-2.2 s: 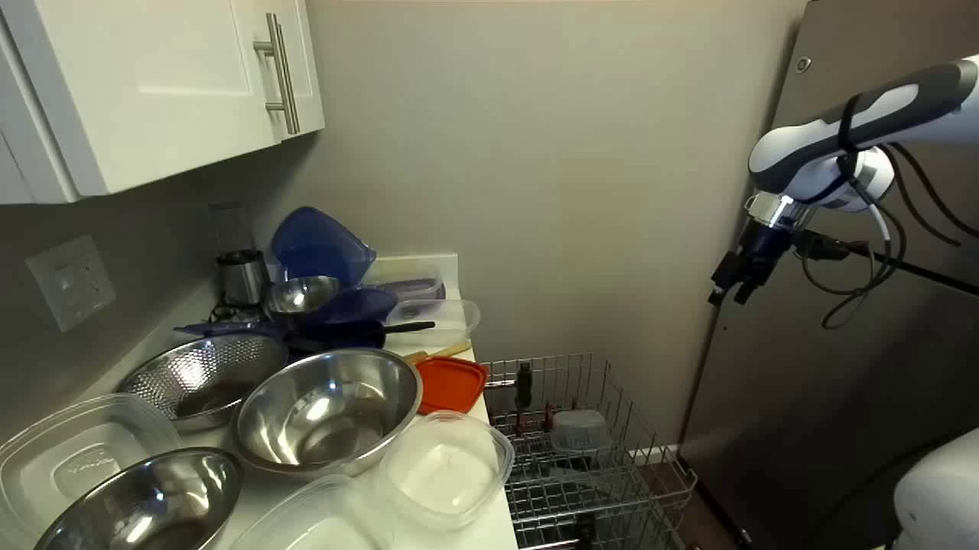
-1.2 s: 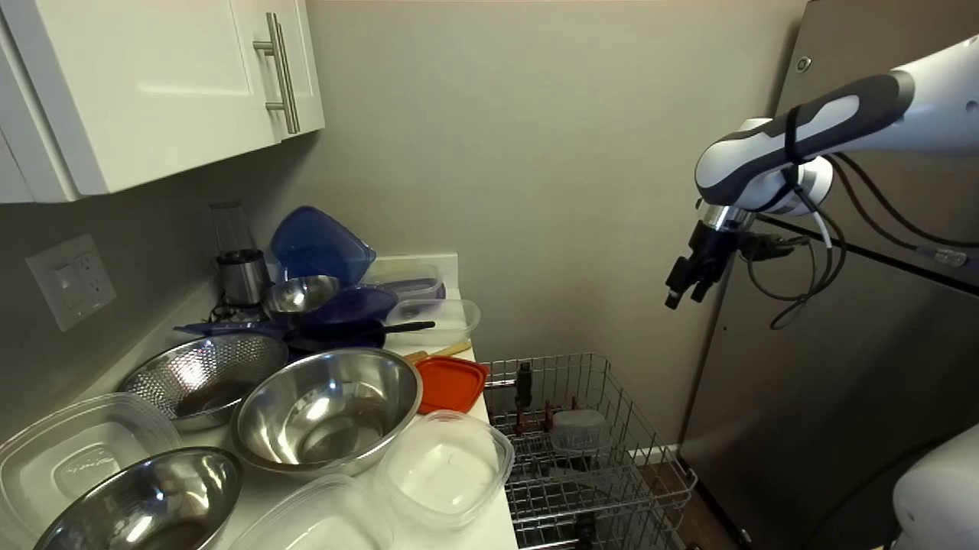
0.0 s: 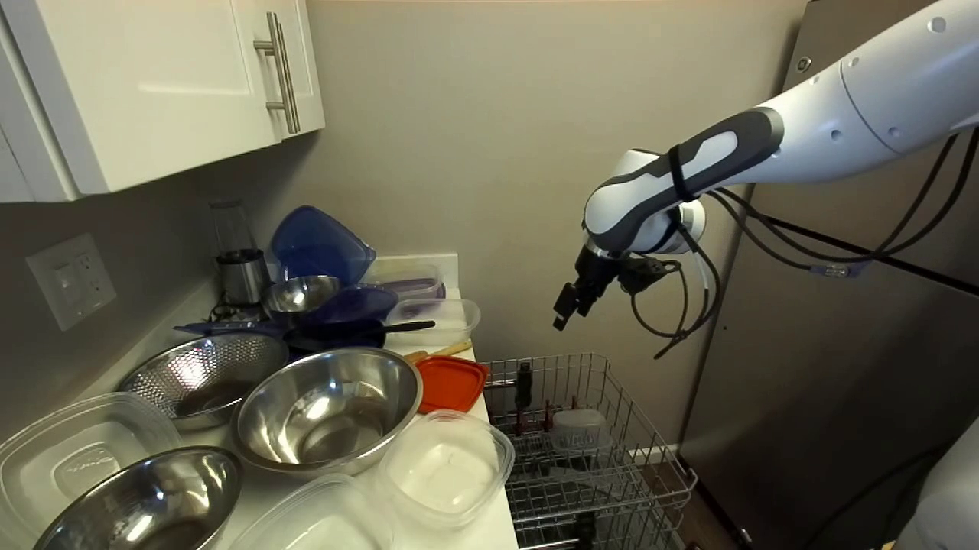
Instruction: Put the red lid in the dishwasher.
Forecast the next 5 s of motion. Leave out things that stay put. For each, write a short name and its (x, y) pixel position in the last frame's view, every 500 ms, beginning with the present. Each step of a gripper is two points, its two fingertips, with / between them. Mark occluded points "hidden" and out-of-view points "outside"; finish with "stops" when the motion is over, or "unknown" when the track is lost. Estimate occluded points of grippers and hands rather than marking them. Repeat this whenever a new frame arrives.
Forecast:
gripper: (580, 316)/(558, 328) (545, 325)/(519, 328) (522, 338)/(495, 329) (520, 337)/(492, 325) (519, 338)/(492, 325) (516, 341)/(492, 323) (495, 360)/(477, 337) (483, 373)/(466, 349) (476, 368)/(466, 353) (470, 360)/(469, 357) (478, 361)/(477, 359)

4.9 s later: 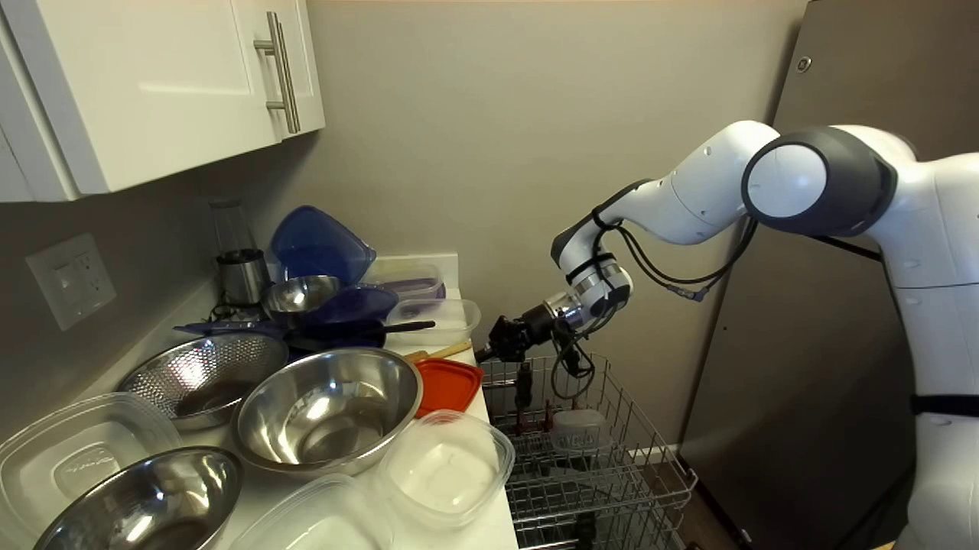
red plastic lid: (444, 388) (444, 388) (444, 388) (442, 388) (435, 385) (433, 379) (442, 364) (476, 338) (496, 338) (516, 339) (536, 343)
gripper: (476, 360)/(475, 360) (488, 367)/(480, 355) (491, 376)/(477, 351) (481, 380)/(470, 360) (475, 375)/(471, 368) (473, 372)/(473, 372) (485, 354)/(485, 353) (521, 325)/(521, 324) (546, 316)/(546, 316) (565, 317)/(564, 317) (565, 332)/(564, 331)

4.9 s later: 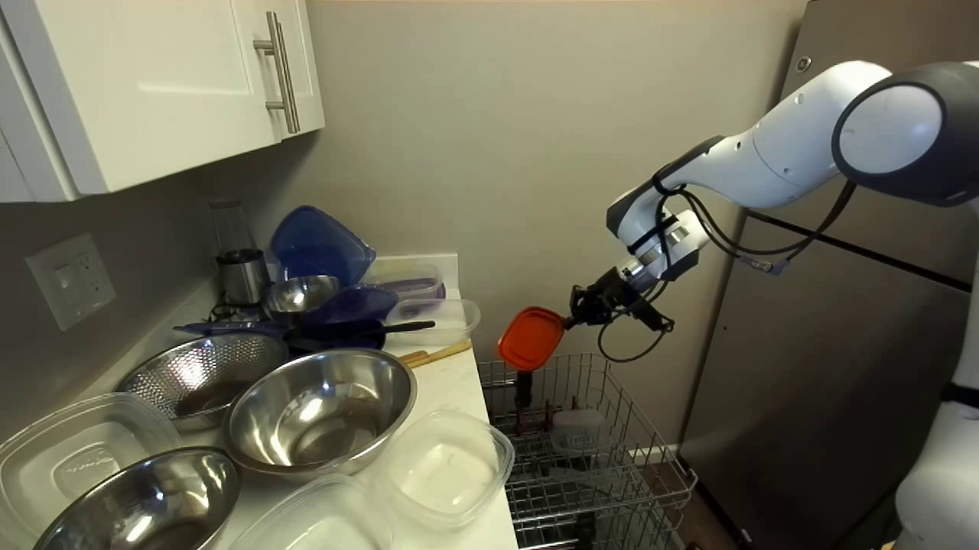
red plastic lid: (531, 339) (552, 353) (573, 366) (585, 375) (591, 380) (597, 385) (609, 387) (623, 387) (626, 383) (617, 380) (616, 390)
gripper: (565, 328)/(564, 327) (575, 341)/(574, 341) (597, 347)/(596, 347) (612, 363)/(612, 363) (618, 368)/(617, 368) (619, 368)/(618, 368) (620, 367)/(620, 367) (641, 362)/(640, 362) (642, 371)/(641, 371) (633, 365)/(632, 365) (630, 379)/(630, 379)

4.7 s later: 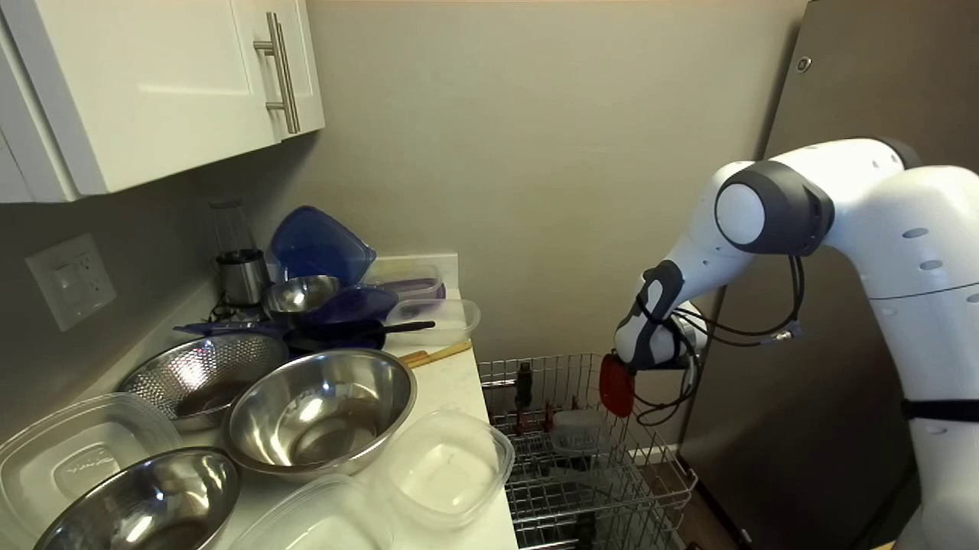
red plastic lid: (616, 383) (615, 396) (617, 398) (618, 392) (617, 374) (617, 372) (622, 390) (623, 398) (618, 391) (615, 395) (616, 406)
gripper: (632, 372)/(631, 372) (628, 382)/(628, 382) (633, 386)/(633, 386) (632, 382)/(632, 382) (629, 358)/(629, 358) (630, 360)/(630, 360) (635, 378)/(635, 378) (639, 388)/(639, 388) (630, 375)/(630, 375) (627, 383)/(627, 383) (632, 395)/(631, 395)

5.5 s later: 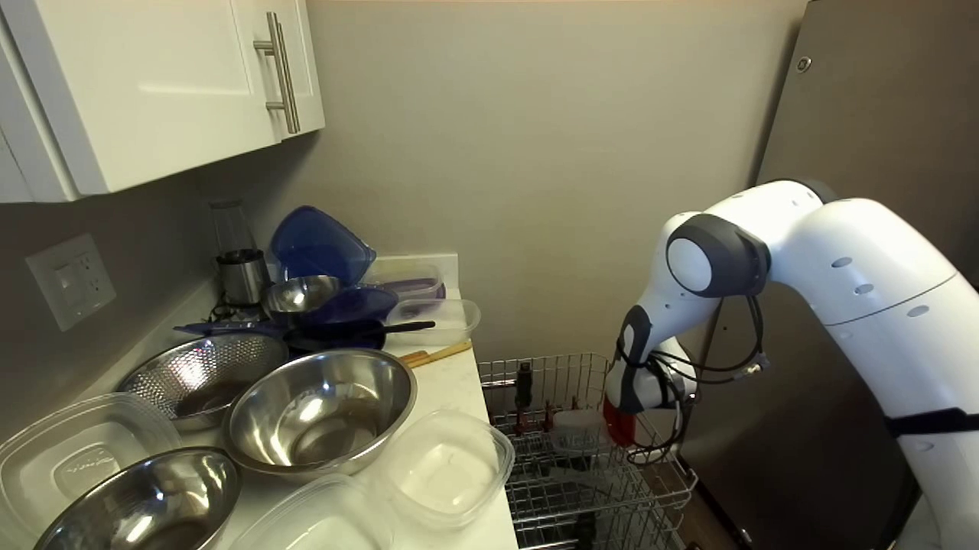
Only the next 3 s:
gripper: (633, 402)/(632, 402) (637, 399)/(627, 399) (645, 395)/(618, 394) (647, 377)/(614, 374) (648, 371)/(614, 368) stops

